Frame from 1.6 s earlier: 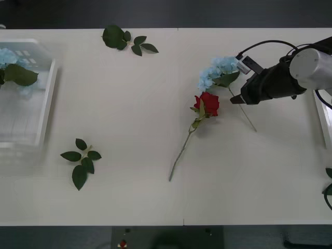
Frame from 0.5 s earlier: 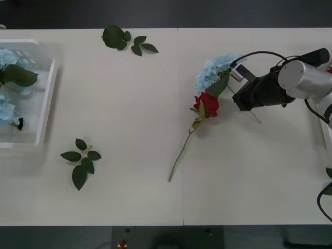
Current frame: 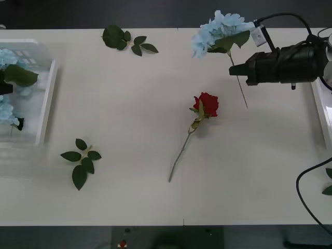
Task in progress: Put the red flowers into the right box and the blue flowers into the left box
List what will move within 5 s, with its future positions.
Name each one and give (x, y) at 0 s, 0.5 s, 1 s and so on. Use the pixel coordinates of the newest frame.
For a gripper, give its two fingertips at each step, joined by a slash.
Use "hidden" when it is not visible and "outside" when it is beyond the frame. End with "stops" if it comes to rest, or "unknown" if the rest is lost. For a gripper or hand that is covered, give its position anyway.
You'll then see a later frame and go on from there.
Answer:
blue hydrangea flower: (222, 44) (196, 26) (171, 15) (157, 13) (157, 13) (158, 13) (157, 13) (122, 14) (23, 18) (2, 8) hidden
robot's left gripper: (8, 88)/outside (92, 92)/(72, 85) (123, 112)/(113, 102) (157, 92)/(148, 85) (172, 77)/(159, 72) (166, 79)/(166, 79) (166, 79)/(166, 78) (136, 78)/(136, 78) (31, 68)/(31, 68) outside outside
robot's right gripper: (230, 70)/(230, 70) (197, 52)/(197, 52) (169, 50)/(169, 50) (154, 45)/(154, 45) (154, 45)/(154, 45) (154, 45)/(154, 45) (152, 48)/(155, 48) (161, 50)/(170, 47) (164, 56)/(176, 58) (167, 94)/(180, 106) (198, 127)/(211, 133)

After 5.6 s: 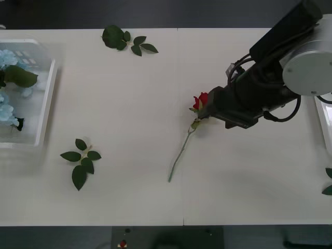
red rose: (198, 122) (198, 122) (198, 122) (198, 122) (198, 122) (198, 122) (199, 125) (216, 107) (269, 73) hidden hidden
robot's left gripper: outside outside (62, 112)/(56, 101) (97, 115)/(91, 105) (109, 103)/(101, 92) (123, 80)/(110, 71) (124, 72)/(112, 66) stops
robot's right gripper: (201, 116)/(224, 124) (189, 117)/(214, 125) (186, 115)/(210, 124) (185, 123)/(207, 131) (182, 125)/(203, 131) (183, 131)/(205, 138) (195, 135)/(196, 135) (210, 122)/(210, 123) (309, 75)/(310, 75) outside outside

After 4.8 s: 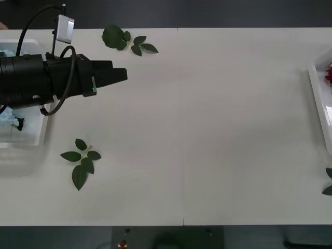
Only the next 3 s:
robot's right gripper: outside outside outside outside (297, 59)/(304, 42) (259, 74)/(259, 47) (239, 103)/(236, 73)

